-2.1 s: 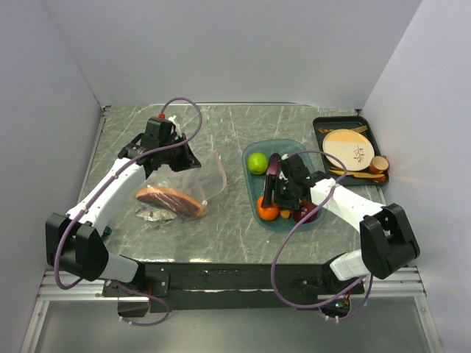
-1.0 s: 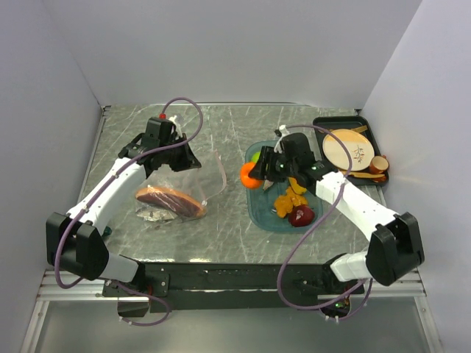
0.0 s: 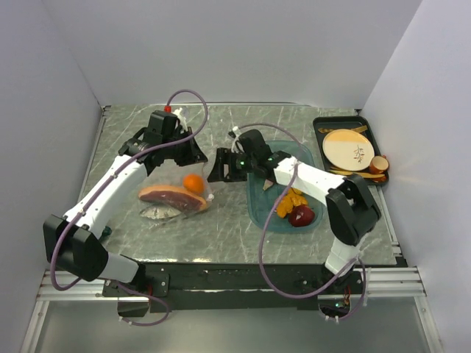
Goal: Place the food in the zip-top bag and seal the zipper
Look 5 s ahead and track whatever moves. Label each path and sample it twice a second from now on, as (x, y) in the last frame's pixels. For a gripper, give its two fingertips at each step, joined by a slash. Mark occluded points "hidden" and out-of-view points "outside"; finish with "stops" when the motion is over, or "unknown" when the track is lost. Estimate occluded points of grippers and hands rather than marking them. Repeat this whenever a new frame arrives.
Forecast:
knobbly yellow-orange ginger: (289, 202) (289, 202) (289, 202) (289, 204) (290, 202) (280, 195) (271, 189) (264, 190) (263, 191) (263, 195) (263, 199)
robot's right gripper: (209, 179)/(224, 180) (246, 168)/(264, 173) (274, 188)/(293, 196) (280, 196)/(300, 203) (280, 193)/(291, 196) (271, 186)/(281, 189) (260, 175)/(269, 178) (257, 181)/(266, 183) (258, 182)/(265, 186) (263, 187)/(276, 194) (267, 186)/(280, 192)

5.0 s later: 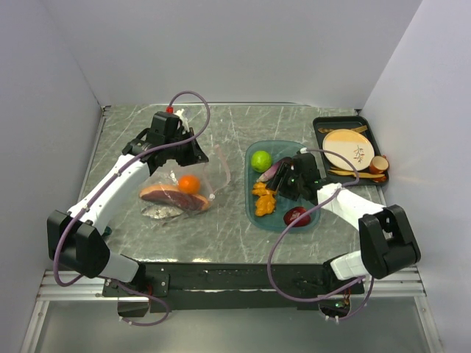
knobbly yellow-orange ginger: (263, 199) (263, 199) (261, 199) (259, 199) (258, 199) (256, 198) (253, 196) (252, 195) (251, 193) (248, 188) (250, 179)
dark red apple: (297, 217) (297, 217) (297, 217) (289, 218) (288, 218) (285, 218) (280, 218) (280, 218) (279, 218) (261, 220) (261, 220)
teal plastic tub: (283, 187) (283, 187) (282, 187) (277, 187) (277, 187) (274, 186) (271, 186) (270, 186) (270, 186) (265, 187) (265, 187)
robot's right gripper: (267, 187)/(280, 193) (266, 191)/(279, 198) (264, 195)/(271, 199) (268, 193)/(268, 193) (264, 190)/(276, 196) (261, 198)/(273, 204) (258, 196)/(268, 201) (253, 194)/(263, 199) (251, 194)/(262, 199) (255, 195)/(255, 195) (257, 186)/(257, 186)

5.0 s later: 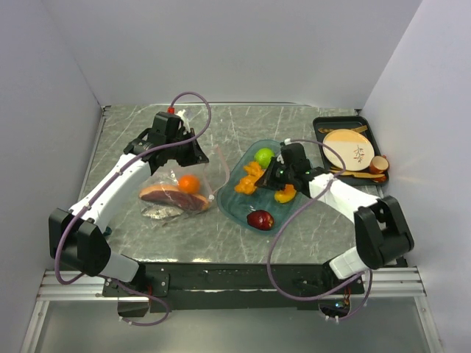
knobbly yellow-orange ginger: (250, 178) (240, 169) (214, 170) (197, 181) (199, 185) stops
robot's right gripper: (257, 184)/(257, 184) (251, 172)/(251, 172) (221, 179)/(221, 179) (204, 177)/(211, 177) (228, 172)/(242, 173) (256, 205)/(279, 208) (254, 215)/(277, 215) (253, 218)/(274, 217) (254, 216)/(270, 214) (250, 210)/(270, 209) (251, 219)/(271, 216)

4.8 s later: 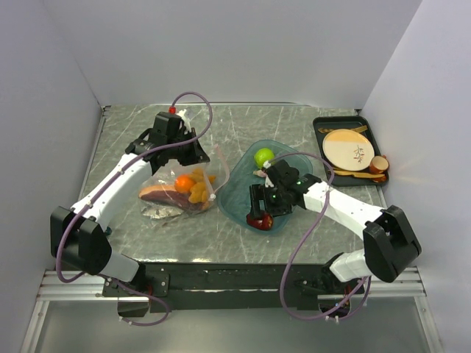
round orange: (185, 184) (185, 184) (185, 184) (185, 184) (185, 184) (184, 184) (182, 183) (180, 182) (178, 181) stops
knobbly yellow-orange ginger: (199, 186) (199, 186) (199, 186) (199, 186) (199, 186) (199, 186) (196, 186) (193, 186) (190, 183) (189, 179) (189, 179)
dark red apple: (259, 220) (261, 221) (262, 221) (255, 200) (239, 180) (223, 170) (209, 168) (198, 170) (199, 169) (202, 166) (202, 166)
robot's left gripper: (209, 159)/(209, 159) (209, 159)/(209, 159) (209, 159)/(209, 159) (209, 160)/(209, 160) (208, 160)/(208, 160) (207, 159)/(207, 159) (206, 159)/(206, 159) (198, 154)/(198, 154) (193, 151)/(193, 151) stops
robot's right gripper: (251, 218)/(272, 215) (251, 224)/(272, 220) (254, 223)/(271, 220) (252, 204)/(270, 202) (230, 172)/(246, 173) (216, 172)/(231, 174) (201, 169)/(215, 171) (189, 171)/(204, 173) (191, 169)/(208, 169) (210, 161)/(225, 162) (216, 168)/(226, 170)

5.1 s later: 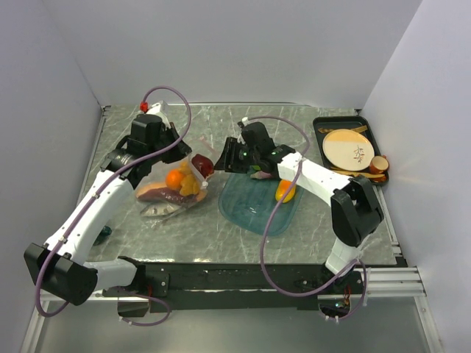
clear zip-top bag: (177, 182) (177, 182) (176, 159) (168, 156) (172, 172) (178, 178) stops
round orange: (176, 180) (168, 179) (165, 166) (166, 156) (163, 162) stops
knobbly yellow-orange ginger: (189, 179) (180, 179) (170, 172) (171, 162) (169, 171) (171, 176) stops
dark red apple: (202, 166) (197, 171) (181, 160) (160, 159) (179, 162) (189, 164) stops
red-brown slab of meat: (171, 194) (171, 193) (176, 178) (165, 174) (171, 182) (174, 186) stops
grey toy fish: (160, 210) (160, 210) (169, 195) (158, 184) (155, 188) stops
robot's left gripper: (191, 149)/(191, 149) (190, 149)/(190, 149) (167, 131)/(167, 131) (153, 125)/(153, 125) (178, 151)/(178, 151) (187, 153)/(187, 153) (197, 155)/(197, 155) stops
robot's right gripper: (215, 167)/(225, 170) (220, 171)/(220, 171) (194, 148)/(194, 148) (183, 167)/(183, 167) (207, 184)/(207, 184) (216, 174)/(224, 175) (263, 166)/(276, 172) (276, 175)/(292, 182) (284, 182)/(300, 188) (285, 184)/(299, 188) (275, 177)/(289, 180)

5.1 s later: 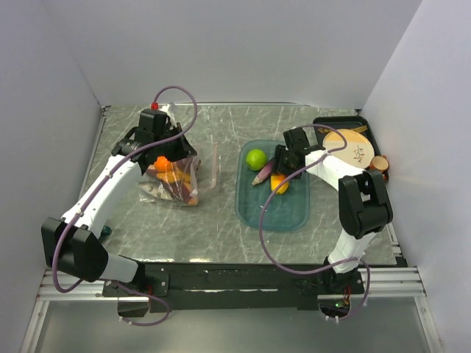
yellow-orange mango: (279, 182) (277, 174) (241, 165) (218, 165) (207, 167) (204, 169) (201, 174) (196, 177) stops
robot's right gripper: (273, 173)/(287, 177) (270, 165)/(284, 169) (237, 158)/(248, 161) (207, 158)/(219, 160) (199, 158)/(210, 161) (192, 162)/(205, 163) (191, 161)/(205, 162) (191, 160)/(208, 163) (221, 153)/(239, 158) (251, 159)/(269, 168) (248, 148)/(266, 155)

